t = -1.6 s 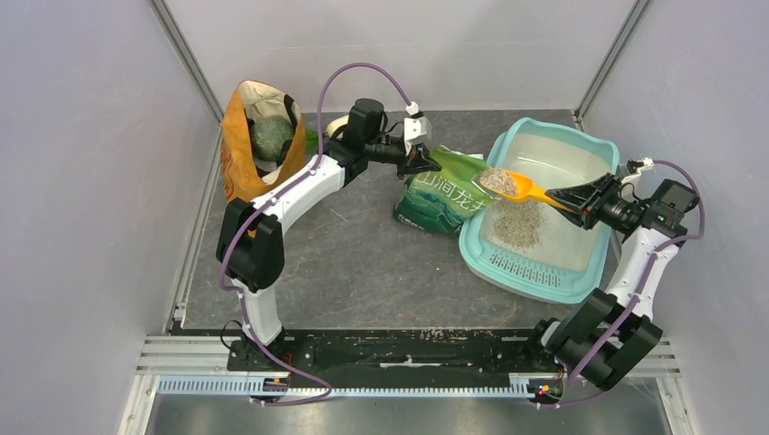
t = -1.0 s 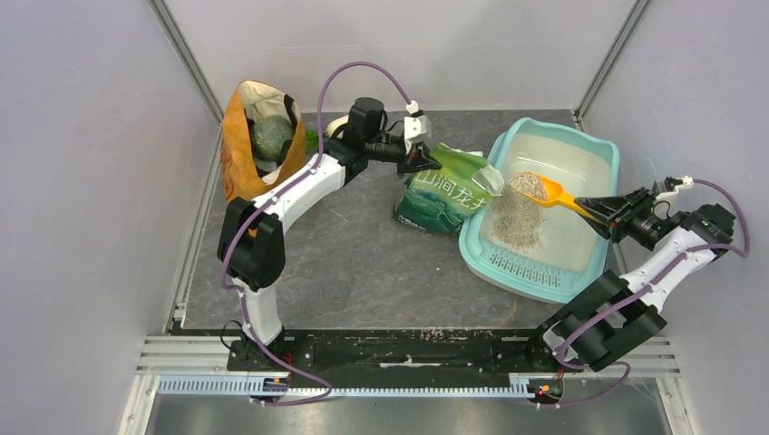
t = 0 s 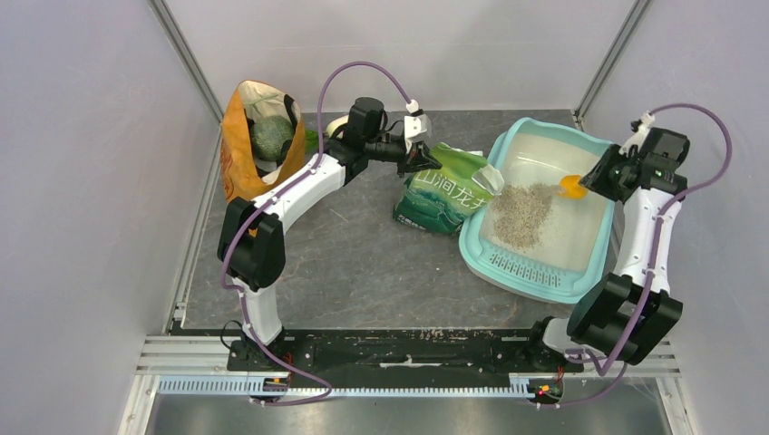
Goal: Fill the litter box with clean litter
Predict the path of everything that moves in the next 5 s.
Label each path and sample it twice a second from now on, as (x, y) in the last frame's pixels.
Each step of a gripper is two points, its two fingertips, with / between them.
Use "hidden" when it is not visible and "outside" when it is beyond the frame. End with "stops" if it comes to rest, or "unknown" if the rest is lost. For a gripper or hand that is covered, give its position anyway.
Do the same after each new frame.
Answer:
orange plastic scoop: (578, 186) (542, 176) (509, 170) (492, 180) (485, 185) hidden hidden hidden (482, 188) (509, 193) (526, 196)
green litter bag: (445, 192) (445, 192) (444, 193) (441, 197) (438, 200) (435, 203) (433, 205) (436, 201) (439, 199) stops
robot's left gripper: (442, 165)/(442, 165) (442, 165)/(442, 165) (441, 166)/(441, 166) (438, 172)/(438, 172) (436, 176)/(436, 176) (437, 179)/(437, 179) (435, 181)/(435, 181) (437, 177)/(437, 177) (441, 175)/(441, 175) (443, 173)/(443, 173) (445, 171)/(445, 171)
robot's right gripper: (584, 183)/(592, 187) (578, 155)/(586, 156) (532, 163)/(538, 163) (500, 172)/(507, 172) (485, 180)/(492, 182) (464, 190)/(471, 191) (451, 199)/(456, 201) (456, 183)/(459, 187) (491, 181)/(492, 185) (525, 192)/(525, 197) (547, 200)/(547, 205)

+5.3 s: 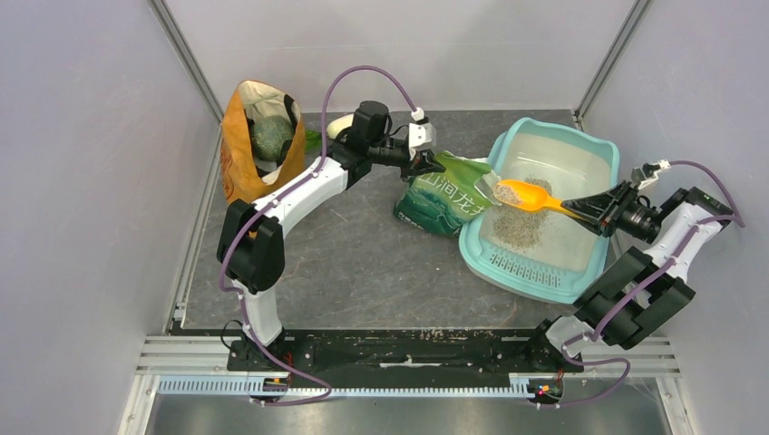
orange plastic scoop: (535, 198) (557, 199) (570, 194) (565, 167) (537, 163) (497, 183) (472, 184) hidden hidden hidden hidden
green litter bag: (445, 195) (445, 195) (445, 195) (445, 195) (443, 196) (437, 200) (423, 207) (415, 212) (406, 215) (401, 215) (406, 202)
robot's left gripper: (446, 169)/(446, 169) (446, 169)/(446, 169) (446, 169)/(446, 169) (446, 168)/(446, 168) (445, 169)/(445, 169) (437, 177)/(437, 177) (417, 183)/(417, 183) (411, 186)/(411, 186) (410, 188)/(410, 188) (407, 188)/(407, 188) (412, 173)/(412, 173)
robot's right gripper: (563, 203)/(563, 207) (584, 206)/(584, 211) (594, 207)/(597, 214) (573, 163)/(581, 164) (556, 151)/(562, 152) (516, 174)/(522, 175) (461, 183)/(468, 182) (435, 200)/(441, 199) (419, 202)/(424, 203) (411, 198)/(415, 200) (426, 182)/(428, 185)

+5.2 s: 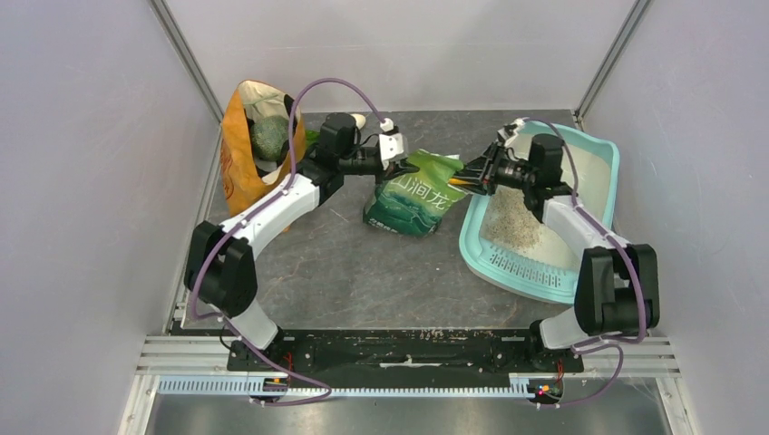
orange plastic scoop: (448, 181) (490, 180) (509, 186) (519, 189) (541, 192) (557, 204) (558, 194) (558, 184) (524, 159) (481, 136) (429, 179)
green litter bag: (415, 195) (432, 189) (440, 186) (447, 185) (447, 185) (447, 185) (443, 188) (439, 192) (414, 197) (385, 203) (363, 214)
robot's left gripper: (420, 169)/(420, 169) (437, 163)/(437, 163) (448, 162)/(448, 162) (454, 160)/(454, 160) (455, 159)/(455, 159) (455, 159)/(455, 159) (451, 163)/(451, 163) (438, 170)/(438, 170) (424, 168)/(424, 168) (375, 183)/(375, 183) (344, 193)/(344, 193)
robot's right gripper: (448, 175)/(449, 179) (498, 176)/(499, 181) (524, 188)/(524, 192) (543, 194)/(542, 199) (567, 200)/(566, 205) (581, 210)/(581, 215) (580, 213)/(584, 219) (568, 177)/(576, 178) (559, 162)/(567, 162) (499, 134)/(506, 134) (435, 191)/(442, 189)

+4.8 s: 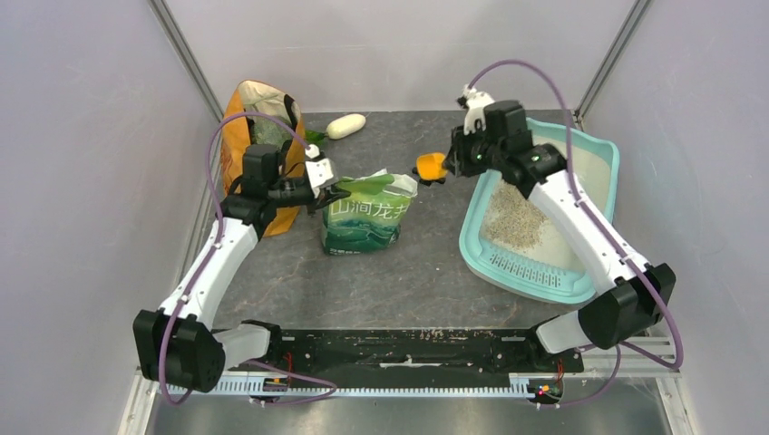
orange plastic scoop: (434, 166) (419, 208) (424, 246) (431, 261) stops
robot's left gripper: (349, 192)/(349, 192) (339, 191)/(339, 191) (339, 190)/(339, 190) (340, 203)/(340, 203) (338, 211)/(338, 211) (340, 187)/(344, 209) (340, 188)/(340, 188) (333, 194)/(333, 194) (333, 193)/(333, 193) (330, 187)/(330, 187) (334, 186)/(334, 186)
robot's right gripper: (446, 164)/(453, 162) (423, 226)/(429, 223) (419, 245)/(439, 234) (404, 212)/(421, 191) (394, 198)/(402, 180) (394, 195)/(394, 195) (401, 198)/(401, 198) (416, 207)/(425, 188) (393, 214)/(393, 210) (396, 208)/(396, 208) (399, 221)/(406, 201)

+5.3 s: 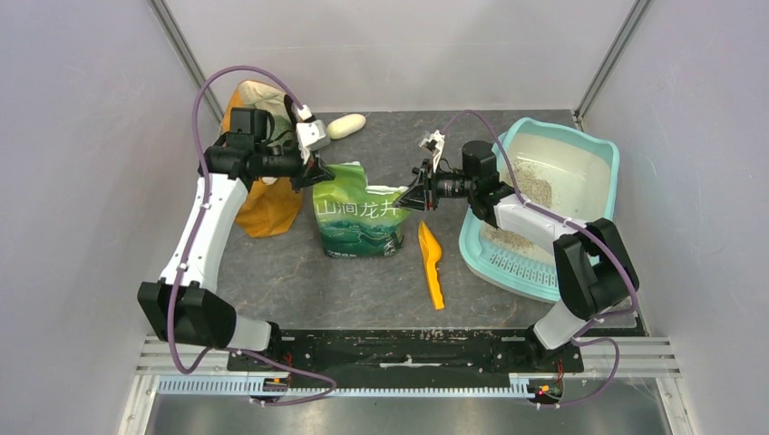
green litter bag: (358, 215) (358, 215) (360, 215) (362, 219) (364, 226) (365, 226) (365, 231) (364, 233) stops
robot's left gripper: (333, 175)/(333, 175) (333, 180)/(337, 183) (327, 158)/(337, 189) (346, 192)/(347, 220) (343, 205)/(342, 222) (348, 198)/(346, 223) (353, 218)/(353, 218) (349, 217)/(349, 217) (350, 217)/(350, 217) (354, 204)/(352, 233) (367, 221)/(367, 222)
robot's right gripper: (394, 204)/(395, 201) (396, 208)/(396, 208) (395, 209)/(395, 209) (395, 209)/(395, 209) (395, 202)/(395, 202) (398, 206)/(398, 206) (398, 211)/(398, 211) (423, 196)/(429, 177) (390, 224)/(390, 201) (391, 217)/(391, 217) (392, 231)/(391, 211)

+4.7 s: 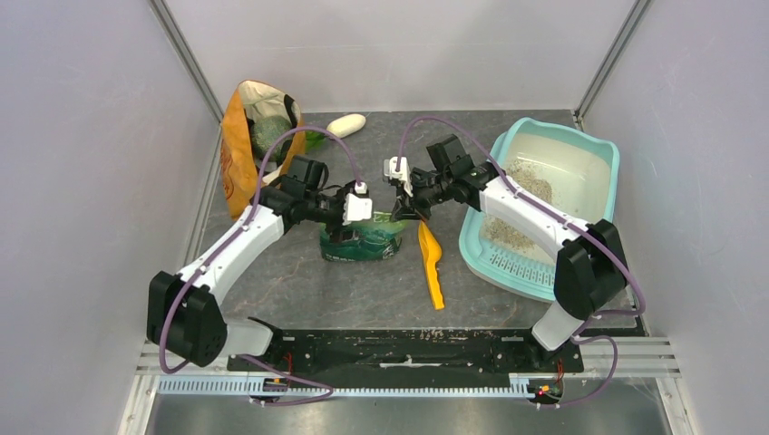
black bag clip: (428, 175) (428, 175) hidden hidden hidden (428, 175) hidden (428, 175) (428, 175) (428, 175) (433, 160)
robot's left gripper: (367, 207)/(365, 236) (367, 220)/(367, 221) (366, 222)/(365, 223) (358, 218)/(359, 228) (350, 203)/(353, 222) (345, 210)/(346, 220) (343, 219)/(343, 222) (340, 199)/(340, 228) (343, 189)/(345, 219) (343, 186)/(346, 218) (343, 181)/(348, 214)
robot's right gripper: (391, 218)/(391, 218) (390, 231)/(390, 217) (390, 228)/(390, 228) (401, 223)/(405, 199) (387, 224)/(387, 203) (386, 224)/(386, 224) (389, 228)/(388, 225) (421, 187)/(426, 173) (423, 182)/(428, 169) (427, 184)/(429, 176) (431, 173)/(431, 173)

